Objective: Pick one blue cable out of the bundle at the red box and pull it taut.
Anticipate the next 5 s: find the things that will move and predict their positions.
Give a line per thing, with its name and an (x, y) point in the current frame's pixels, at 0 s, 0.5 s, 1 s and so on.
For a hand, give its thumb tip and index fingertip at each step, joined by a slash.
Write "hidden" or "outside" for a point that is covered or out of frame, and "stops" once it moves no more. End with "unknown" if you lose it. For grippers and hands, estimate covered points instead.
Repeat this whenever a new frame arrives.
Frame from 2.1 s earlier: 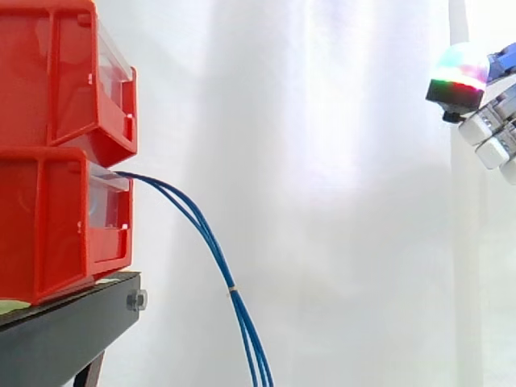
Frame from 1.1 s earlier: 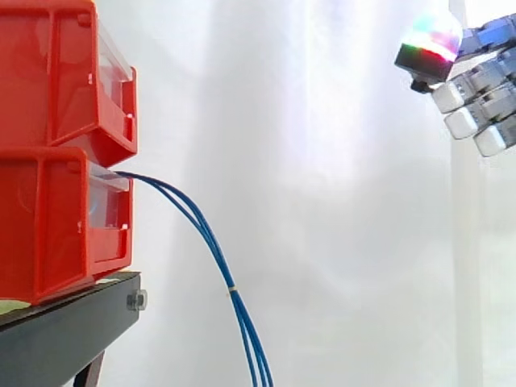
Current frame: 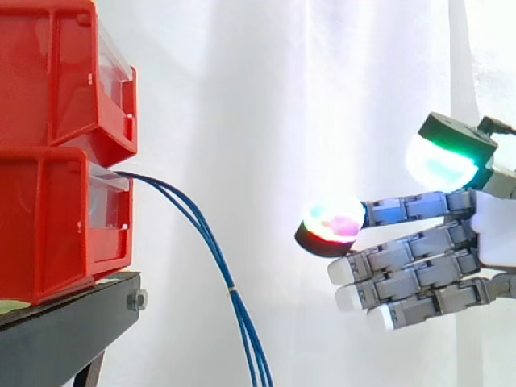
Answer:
blue cable bundle: (215, 248) (214, 249) (210, 249) (217, 249) (227, 248) (225, 249) (218, 250) (214, 249) stops
five-fingered robot hand: (425, 162)/(322, 223) (386, 199)/(272, 257) (293, 248)/(169, 311) (289, 241)/(185, 309) (284, 244)/(205, 308) (282, 255)/(211, 311) (291, 275)/(221, 327) (295, 270)/(217, 325) (293, 260)/(208, 316) (293, 258)/(205, 313) (293, 260)/(203, 311)

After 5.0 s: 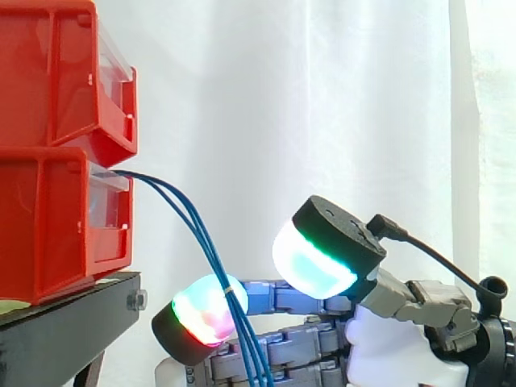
blue cable bundle: (210, 248) (206, 252) (205, 251) (202, 249) (199, 251) (196, 252) stops
five-fingered robot hand: (293, 260)/(203, 311) (293, 289)/(202, 335) (292, 283)/(200, 330) (287, 262)/(186, 311) (287, 266)/(187, 313) (288, 282)/(185, 327) (286, 304)/(179, 345) (282, 295)/(172, 336) (267, 327)/(153, 363) (268, 316)/(162, 355) (270, 307)/(177, 349)

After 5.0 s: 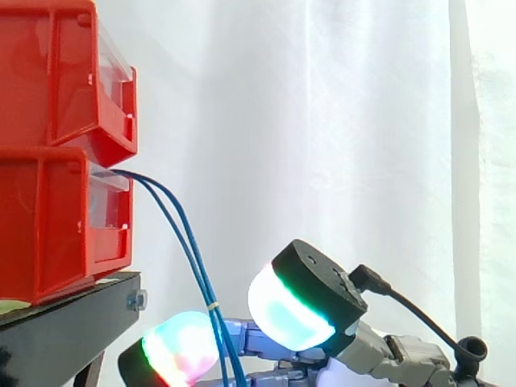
blue cable bundle: (195, 253) (200, 253) (202, 252) (203, 251) (198, 252) (202, 251) (206, 250) (228, 257) (249, 252) (260, 247) (271, 241)
five-fingered robot hand: (270, 307)/(177, 349) (260, 322)/(188, 347) (256, 326)/(196, 345) (259, 285)/(185, 318) (246, 283)/(175, 311) (244, 282)/(180, 306) (241, 281)/(185, 301) (277, 306)/(234, 340) (297, 289)/(257, 323) (303, 275)/(261, 302) (309, 261)/(264, 282)

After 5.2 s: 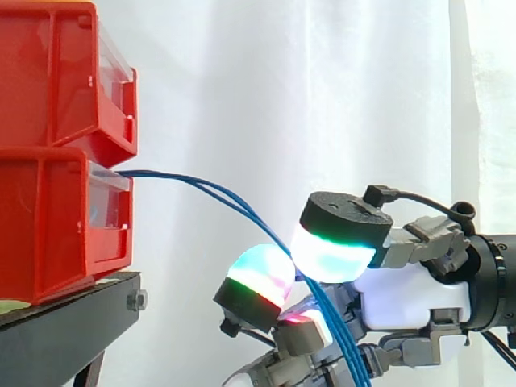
blue cable bundle: (275, 239) (274, 239) (280, 237) (281, 236) (283, 235) (284, 234) (285, 234) (287, 232) stops
five-fingered robot hand: (311, 255)/(265, 273) (322, 237)/(266, 277) (317, 256)/(271, 272) (317, 228)/(271, 271) (311, 219)/(272, 269) (307, 217)/(273, 268) (304, 229)/(274, 268) (314, 231)/(275, 265) (324, 233)/(277, 263) (310, 228)/(277, 263) (306, 217)/(276, 262)

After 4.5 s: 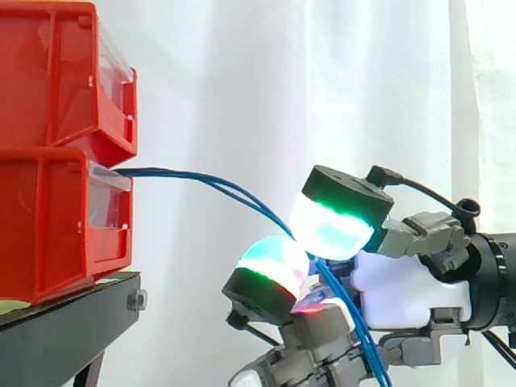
blue cable bundle: (289, 231) (289, 230) (289, 229) (293, 227) (297, 225) (300, 223) (299, 224) (302, 221) (305, 218) (310, 221) (313, 223)
five-fingered robot hand: (310, 228)/(277, 263) (306, 217)/(276, 262) (302, 206)/(275, 260) (310, 212)/(278, 256) (319, 219)/(281, 251) (323, 222)/(283, 247) (307, 208)/(282, 247) (315, 221)/(281, 241) (314, 215)/(282, 236) (291, 181)/(283, 236) (300, 190)/(282, 236)

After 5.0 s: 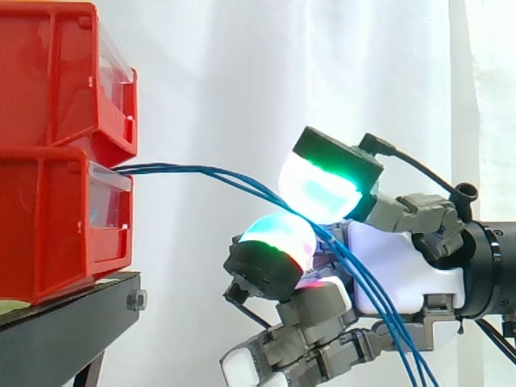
blue cable bundle: (313, 223) (309, 220) (307, 219) (310, 220) (314, 219) (316, 213) (313, 210) (310, 211) stops
five-fingered robot hand: (300, 190)/(282, 236) (314, 185)/(281, 235) (312, 183)/(280, 235) (300, 186)/(282, 234) (313, 197)/(283, 230) (339, 219)/(281, 219) (320, 167)/(278, 215) (293, 167)/(277, 218) (297, 174)/(274, 220) (315, 197)/(271, 220) (327, 208)/(271, 217)

